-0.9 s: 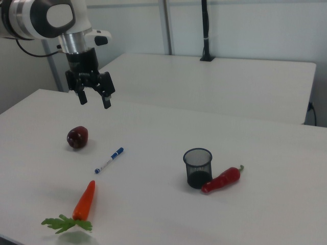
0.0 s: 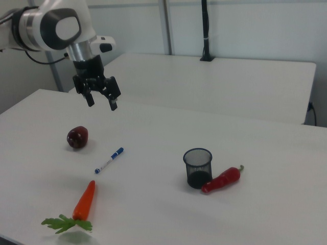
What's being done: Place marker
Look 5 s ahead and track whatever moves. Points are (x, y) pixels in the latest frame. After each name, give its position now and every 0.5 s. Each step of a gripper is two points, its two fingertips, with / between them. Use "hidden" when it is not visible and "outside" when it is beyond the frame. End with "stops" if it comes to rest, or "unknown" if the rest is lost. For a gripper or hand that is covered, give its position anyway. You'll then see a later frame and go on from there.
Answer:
blue and white marker: (109, 160) (109, 160) (109, 160) (109, 160) (109, 160) (108, 160) (106, 153) (103, 137) (100, 120) (135, 119) (174, 122)
gripper: (115, 110)/(94, 107) (117, 127)/(98, 123) (122, 144)/(103, 141) (122, 153)/(108, 150) (120, 155)/(113, 153) (119, 156)/(114, 154) (118, 155)/(115, 154) (115, 141)/(112, 140) (108, 116)/(104, 115) (141, 117)/(138, 116) (189, 109)/(185, 108)

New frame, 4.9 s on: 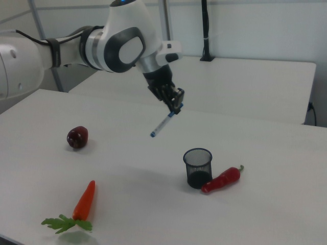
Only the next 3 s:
blue and white marker: (167, 120) (193, 126) (204, 135) (203, 145) (203, 151) (202, 156) (201, 162)
gripper: (178, 112)/(174, 111) (207, 110)/(203, 109) (217, 129)/(213, 128) (214, 137)/(210, 136) (217, 135)/(205, 132) (207, 123)/(187, 119) (160, 109)/(140, 107)

